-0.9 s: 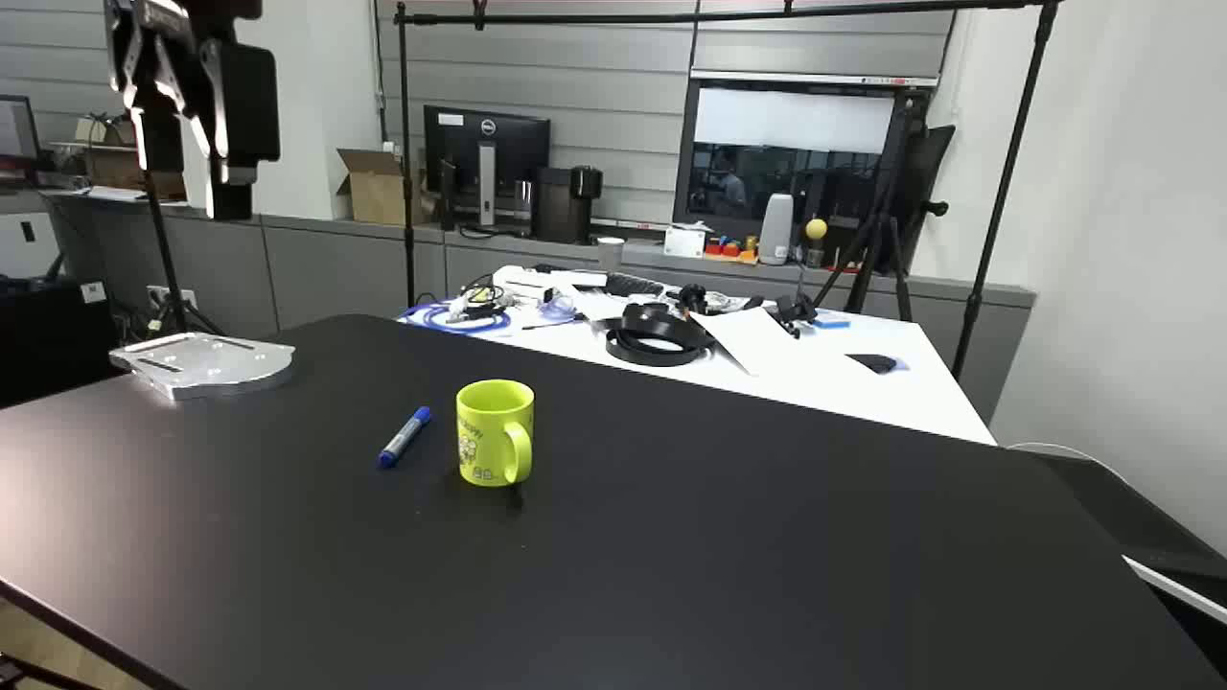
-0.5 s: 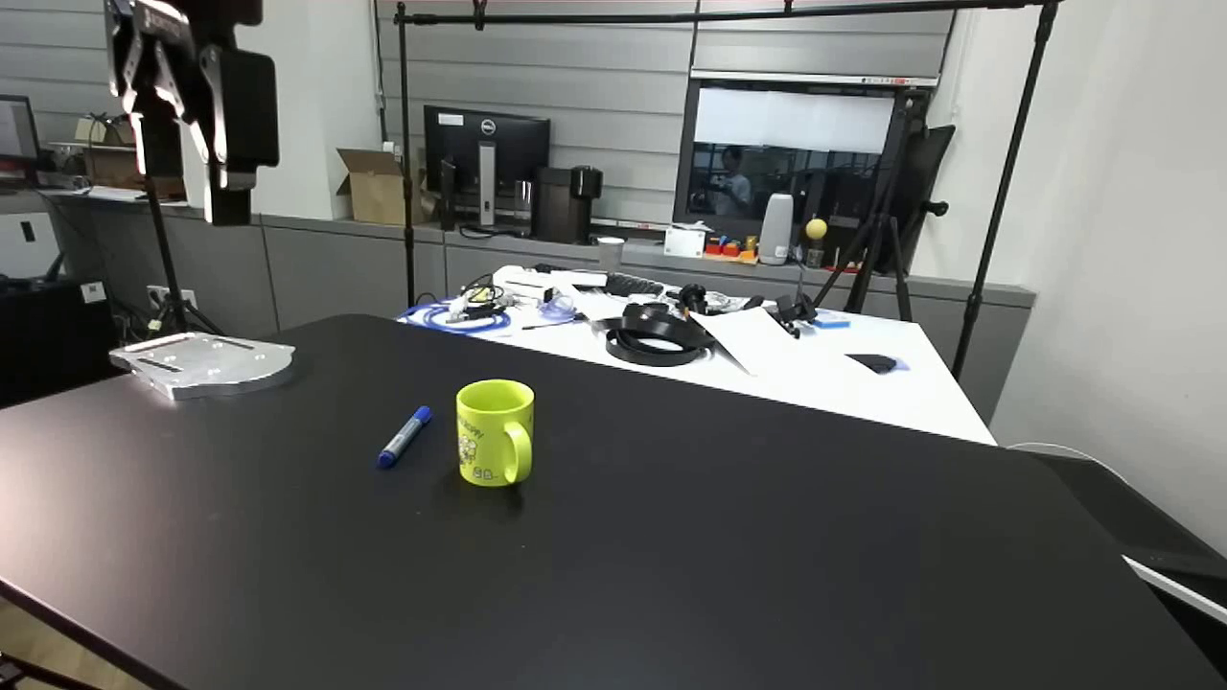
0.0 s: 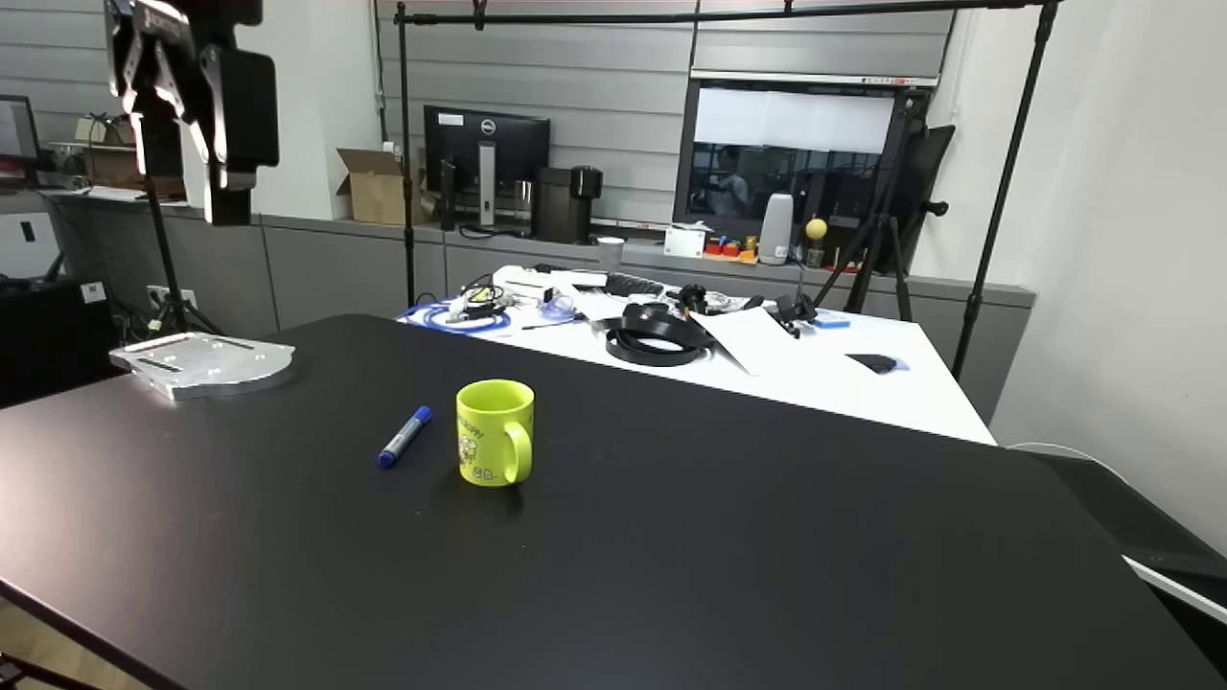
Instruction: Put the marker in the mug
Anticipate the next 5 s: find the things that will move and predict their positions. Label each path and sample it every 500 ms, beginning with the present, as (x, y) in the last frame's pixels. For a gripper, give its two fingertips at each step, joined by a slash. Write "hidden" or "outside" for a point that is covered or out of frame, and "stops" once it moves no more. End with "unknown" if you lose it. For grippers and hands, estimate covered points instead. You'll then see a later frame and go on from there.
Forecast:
gripper: (231, 220)/(169, 175) (357, 229)/(285, 201) (435, 296)/(361, 279) (459, 314)/(380, 308) (447, 379)/(370, 381) (448, 380)/(375, 378) (410, 398)/(339, 392) (425, 407)/(357, 402) (432, 411)/(365, 407) (448, 419)/(384, 416) (433, 425)/(400, 424)

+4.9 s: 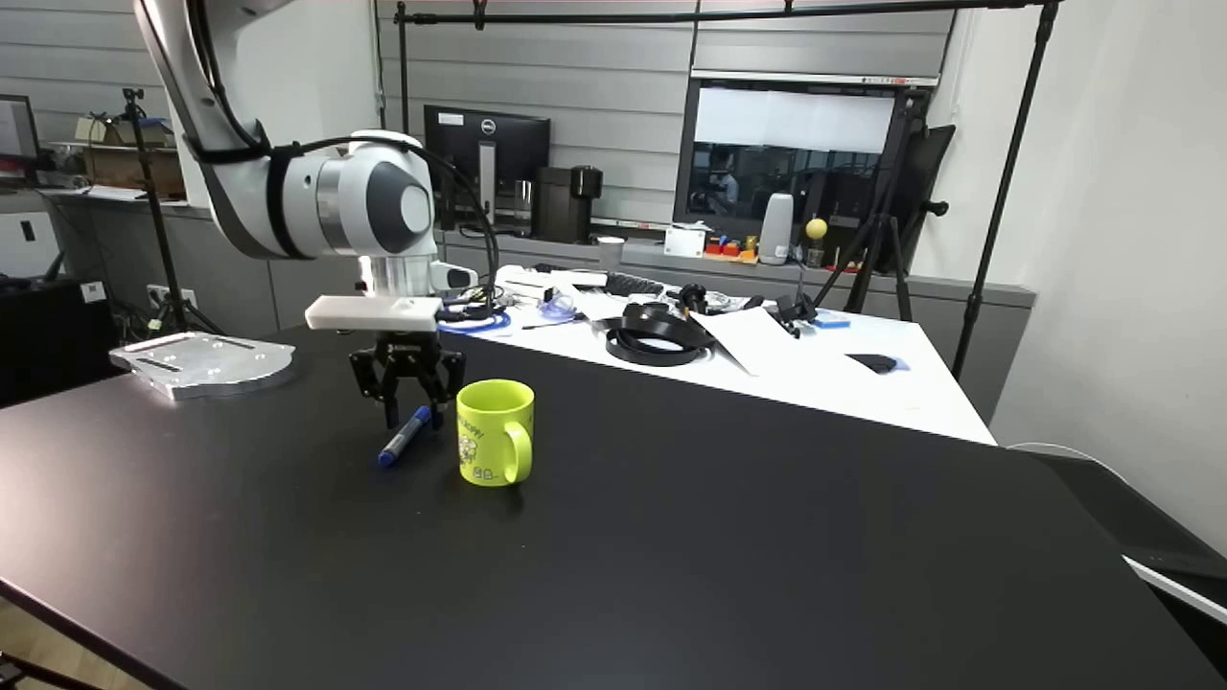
blue marker: (405, 437) (402, 404) (400, 371) (391, 337) (378, 317) (394, 306) (426, 307) (455, 345) (468, 369) (475, 378) (481, 383)
gripper: (438, 425)/(396, 424) (425, 426)/(411, 425) (426, 398)/(412, 398) (414, 328)/(399, 327) (416, 319)/(402, 315) (421, 317)/(406, 313) (460, 318)/(444, 314) (478, 364)/(462, 358) (488, 386)/(473, 380) (494, 391)/(480, 384) (512, 398)/(486, 384)

